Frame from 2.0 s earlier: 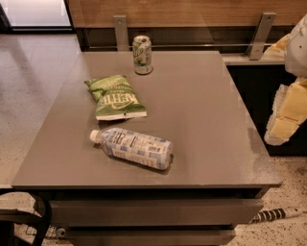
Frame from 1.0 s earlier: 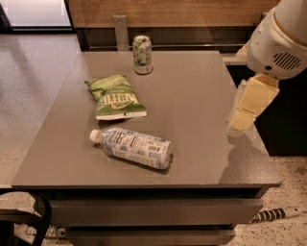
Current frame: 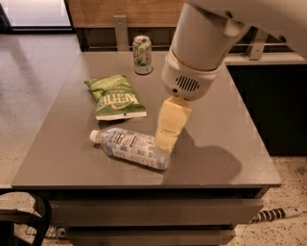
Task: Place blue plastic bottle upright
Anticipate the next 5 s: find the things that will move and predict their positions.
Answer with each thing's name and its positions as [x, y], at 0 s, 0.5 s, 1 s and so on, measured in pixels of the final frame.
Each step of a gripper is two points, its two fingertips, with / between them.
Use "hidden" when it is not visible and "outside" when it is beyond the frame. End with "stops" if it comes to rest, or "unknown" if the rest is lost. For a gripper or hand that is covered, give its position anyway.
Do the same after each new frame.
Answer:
blue-labeled plastic water bottle: [134, 148] [134, 148] [134, 148] [134, 148] [134, 148] [134, 148] [134, 148] [132, 152] [136, 149] [144, 144] [152, 138]
robot gripper with yellow fingers: [162, 153]/[170, 74] [147, 164]/[156, 84] [137, 166]/[148, 87] [126, 169]/[141, 92] [122, 175]/[141, 99] [117, 182]/[135, 107] [113, 181]/[129, 115] [119, 171]/[129, 136] [125, 163]/[134, 140] [131, 157]/[141, 134] [137, 151]/[149, 129]

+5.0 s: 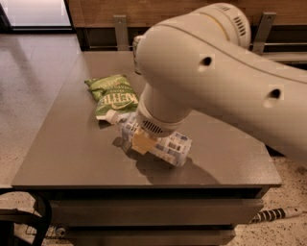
blue-labeled plastic water bottle: [152, 138] [171, 118] [183, 99] [189, 83] [191, 69] [180, 65] [177, 64] [171, 70] [159, 78] [153, 85] [147, 96]
robot gripper with yellow fingers: [137, 151]/[149, 129] [154, 126]/[167, 105] [166, 106]/[180, 85] [173, 91]/[189, 70] [176, 80]/[195, 56] [167, 81]/[186, 50] [164, 81]/[183, 49] [158, 86]/[179, 56] [145, 93]/[169, 67] [138, 99]/[163, 74] [133, 109]/[158, 84]

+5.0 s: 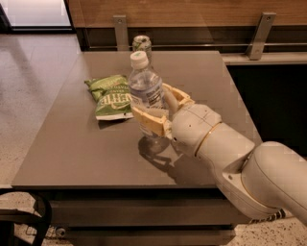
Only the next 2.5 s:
blue-labeled plastic water bottle: [147, 96] [149, 107] [150, 118] [152, 121] stops
robot gripper with yellow fingers: [133, 109]/[158, 84] [134, 117]/[161, 95] [135, 126]/[164, 106] [136, 128]/[166, 110] stops

